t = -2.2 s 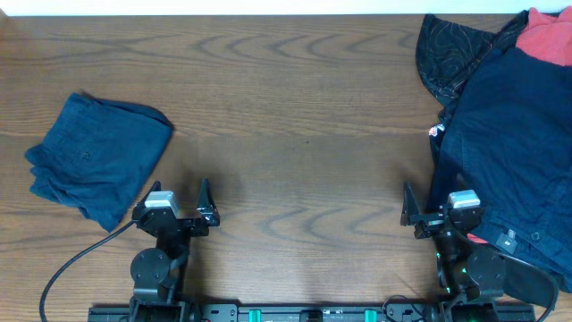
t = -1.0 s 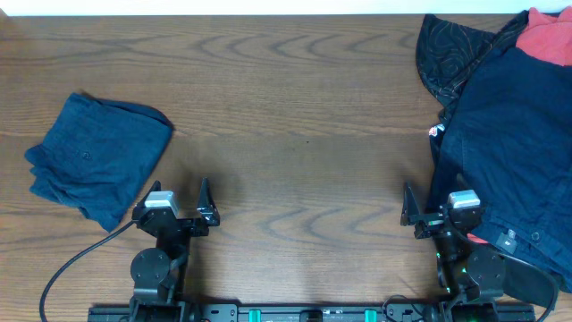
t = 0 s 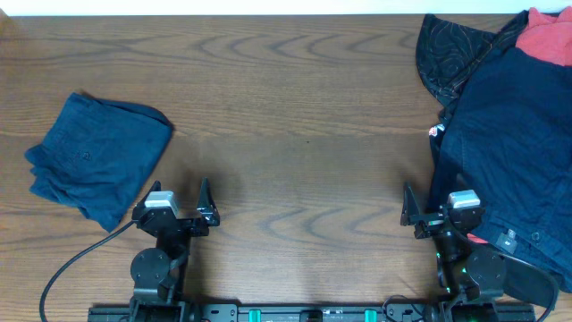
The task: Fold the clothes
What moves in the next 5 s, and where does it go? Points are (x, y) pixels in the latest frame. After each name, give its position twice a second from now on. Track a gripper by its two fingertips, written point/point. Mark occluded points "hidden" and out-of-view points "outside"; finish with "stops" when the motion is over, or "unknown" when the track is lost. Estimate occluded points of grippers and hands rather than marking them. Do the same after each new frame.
navy blue shorts: (517, 161) (517, 161) (517, 161) (517, 161) (517, 161) (490, 157) (458, 153) (413, 151) (386, 154) (385, 154) (369, 149)
plain black garment: (505, 228) (505, 228) (505, 228) (505, 228) (505, 228) (500, 227) (493, 226) stops
robot's left gripper: (160, 183)/(205, 181) (160, 183)/(206, 181) (171, 185)/(215, 186) (174, 170)/(218, 167) (188, 181)/(229, 176) (189, 180)/(230, 176) (189, 179)/(230, 175) (189, 179)/(230, 175) (212, 169)/(248, 161) (294, 210)/(327, 204) (293, 230)/(294, 230)
robot's right gripper: (406, 183)/(454, 175) (406, 183)/(454, 175) (404, 184)/(448, 180) (417, 152)/(462, 159) (436, 133)/(466, 142) (453, 144)/(453, 144) (395, 112)/(395, 112) (365, 195)/(378, 189) (399, 176)/(430, 177) (417, 172)/(452, 179) (420, 172)/(453, 180)

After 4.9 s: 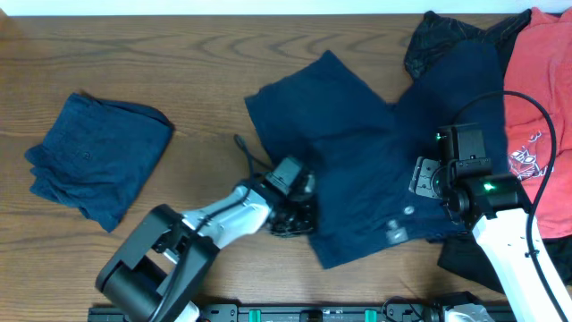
navy blue shorts: (382, 157) (317, 121) (317, 116) (317, 116) (307, 118) (282, 126) (268, 135) stops
red printed t-shirt: (523, 139) (518, 139) (518, 139) (518, 139) (518, 139) (518, 139) (518, 139) (518, 139) (527, 145) (536, 152) (540, 161)
black line-patterned garment: (454, 59) (454, 59) (454, 59) (454, 59) (454, 59) (454, 59) (454, 59) (456, 59) (469, 76) (485, 97) (492, 100)
plain black garment: (492, 225) (492, 225) (492, 225) (492, 225) (492, 225) (492, 225) (492, 225) (492, 225) (500, 228) (510, 232) (513, 233)
robot's left gripper: (316, 232)/(317, 232) (166, 100)/(199, 86) (220, 160)/(257, 146) (307, 199)/(343, 196) (323, 218)/(324, 218) (211, 192)/(211, 191) (203, 219)/(203, 218) (200, 214)/(201, 213) stops
robot's right gripper: (419, 173)/(453, 180) (422, 172)/(457, 180) (421, 169)/(457, 178) (421, 172)/(458, 181) (422, 174)/(458, 183) (434, 162)/(441, 164) (441, 113)/(441, 113) (430, 119)/(430, 119) (570, 161)/(570, 162) (497, 105)/(503, 108) (438, 107)/(439, 107)

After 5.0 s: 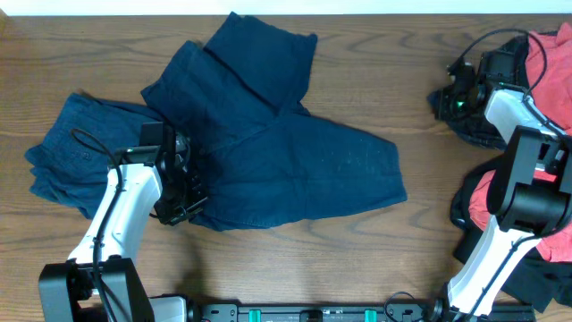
navy blue shorts: (266, 139) (266, 139) (266, 139) (266, 139) (266, 140) (265, 143) (268, 146) (279, 148) (313, 174) (331, 134) (311, 127)
black line-patterned garment: (492, 100) (525, 105) (538, 108) stops
robot's left gripper: (200, 210)/(200, 209) (199, 208)/(200, 207) (195, 210)/(205, 205) (184, 235)/(216, 217) (204, 227)/(218, 212) (213, 226)/(214, 224) (213, 230)/(214, 229) (239, 231)/(240, 231) (259, 260)/(260, 259) (229, 176)/(230, 176) (206, 125)/(207, 124)
robot's right gripper: (438, 107)/(439, 107) (537, 134)/(546, 139) (477, 122)/(489, 132) (428, 164)/(444, 174) (420, 174)/(439, 183) (382, 203)/(401, 216) (388, 197)/(396, 204) (429, 181)/(429, 181) (488, 192)/(488, 192) (473, 84)/(473, 84) (407, 54)/(407, 54)

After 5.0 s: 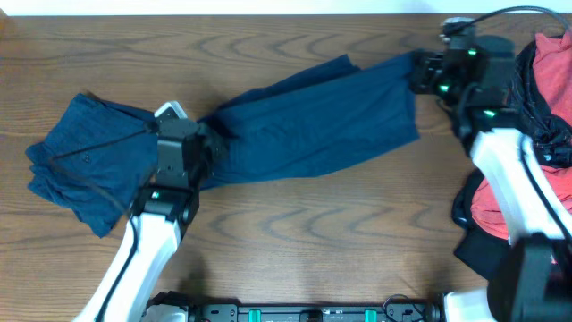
navy blue shorts: (313, 127) (289, 123) (288, 123) (285, 125) (304, 133) (331, 144) (354, 148) (342, 153) (318, 159) (296, 165) (307, 163)
robot's left gripper: (207, 126)/(208, 126) (173, 128)/(190, 110) (198, 157)/(215, 140) (201, 173)/(216, 160) (221, 193)/(228, 188) (220, 177)/(247, 159) (261, 170)/(265, 169) (256, 171)/(257, 171) (252, 133)/(253, 133) (244, 135)/(245, 135) (267, 131)/(268, 131)
robot's right gripper: (411, 54)/(411, 54) (365, 77)/(401, 78) (379, 111)/(413, 119) (368, 117)/(380, 123) (431, 157)/(437, 160) (437, 152)/(468, 168) (435, 129)/(472, 141) (387, 145)/(387, 145) (288, 182)/(288, 182) (311, 170)/(311, 170) (370, 180)/(370, 180)

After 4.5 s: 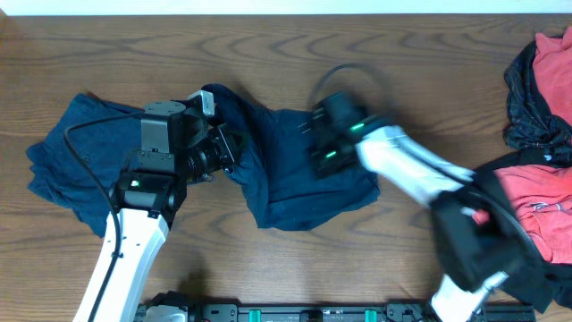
navy blue shorts: (295, 165) (307, 163) (319, 161) (324, 163) (323, 163) (323, 168) (325, 179) (325, 179) (329, 182) (340, 191) (348, 198)
robot's left gripper: (244, 135)/(245, 135) (271, 130)/(272, 130) (333, 150)/(334, 150) (348, 141)/(362, 142) (279, 141)/(294, 138) (277, 187)/(291, 182) (294, 229)/(317, 222) (246, 137)/(282, 140) (272, 156)/(299, 162) (286, 185)/(294, 185) (306, 202)/(308, 202)
robot's right gripper: (320, 165)/(320, 165) (369, 183)/(369, 183) (368, 189)/(368, 189) (371, 198)/(381, 198) (380, 156)/(394, 155) (359, 215)/(367, 214) (380, 155)/(400, 156) (381, 144)/(414, 144) (380, 151)/(411, 152) stops

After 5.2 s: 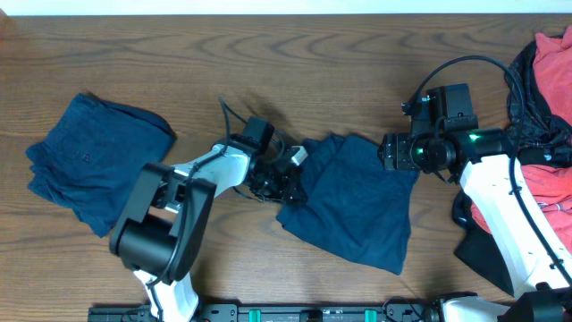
navy blue shorts: (350, 199) (178, 118) (102, 123) (97, 148) (93, 150) (91, 151) stops
robot's left gripper: (305, 201)/(306, 201) (187, 103)/(188, 103) (80, 137)/(81, 137) (66, 158)/(100, 127) (55, 149)/(92, 115) (161, 154)/(196, 134) (219, 194)/(260, 194) (208, 174)/(256, 183) (186, 177)/(237, 183) stops
robot's right gripper: (380, 153)/(411, 153) (380, 155)/(411, 156) (380, 156)/(411, 156) (380, 158)/(412, 158) (379, 156)/(414, 155) (374, 142)/(415, 141) (383, 152)/(426, 154) (416, 169)/(467, 172) (426, 214)/(476, 219) (425, 229)/(475, 234) (427, 181)/(478, 184)

